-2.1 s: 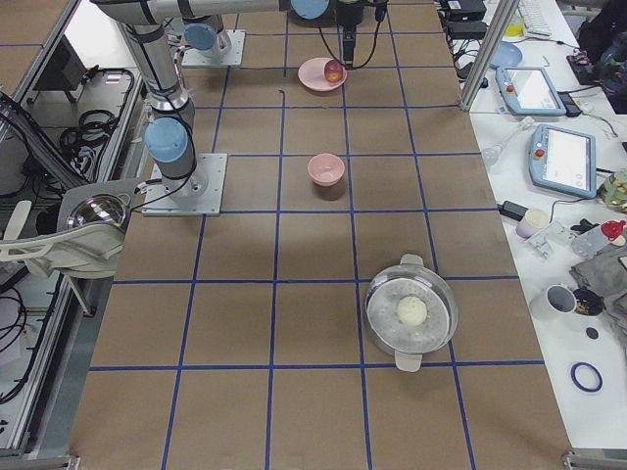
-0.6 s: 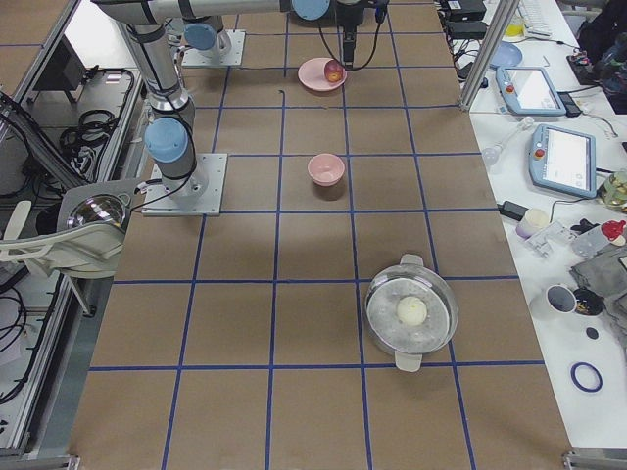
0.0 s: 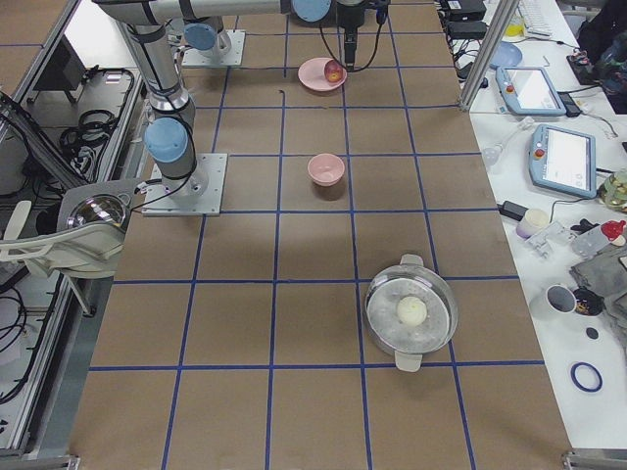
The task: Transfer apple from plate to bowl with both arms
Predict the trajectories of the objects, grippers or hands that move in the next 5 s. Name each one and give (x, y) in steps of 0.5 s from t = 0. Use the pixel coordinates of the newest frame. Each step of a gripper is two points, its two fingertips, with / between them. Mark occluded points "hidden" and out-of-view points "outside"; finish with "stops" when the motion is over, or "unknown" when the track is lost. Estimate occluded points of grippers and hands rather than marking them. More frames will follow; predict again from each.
red apple: (333, 71) (333, 71) (333, 71) (333, 71) (333, 71) (333, 71) hidden hidden (342, 56) (340, 66) (337, 77)
small pink bowl: (326, 169) (326, 169) (326, 169) (327, 170) (329, 170) (331, 171) (335, 142) (334, 121) (323, 120) stops
left gripper: (351, 71)/(350, 64) (344, 113)/(343, 104) (338, 154)/(337, 144) (333, 187)/(332, 177) (332, 186)/(332, 179) (331, 186)/(331, 182) (333, 157)/(333, 153) (332, 136)/(332, 132) (324, 130)/(324, 125) (327, 101)/(327, 95) (329, 73)/(329, 65)
right gripper: outside outside outside (336, 43)/(336, 36) (337, 59)/(336, 52) (337, 75)/(336, 67) (339, 67)/(338, 60) (342, 60)/(341, 53) (344, 59)/(343, 52) (342, 70)/(341, 62) (340, 81)/(339, 73)

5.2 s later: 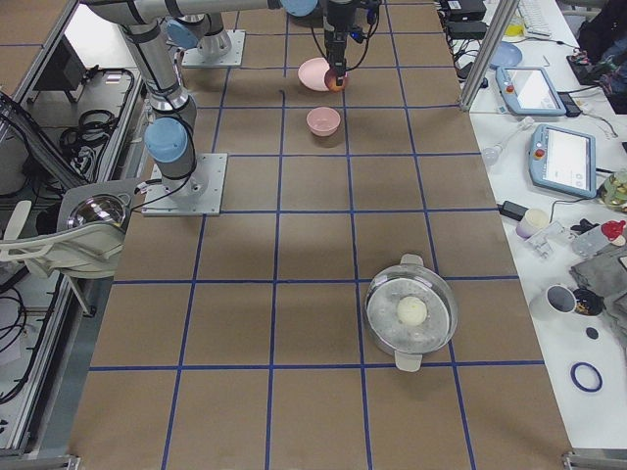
red apple: (336, 80) (330, 98) (324, 115) (322, 120) stops
left gripper: (330, 64)/(330, 56) (336, 65)/(336, 57) (342, 65)/(342, 58) stops
right gripper: (339, 84)/(338, 76) (332, 101)/(331, 94) (326, 118)/(325, 111) outside outside outside outside outside outside outside outside

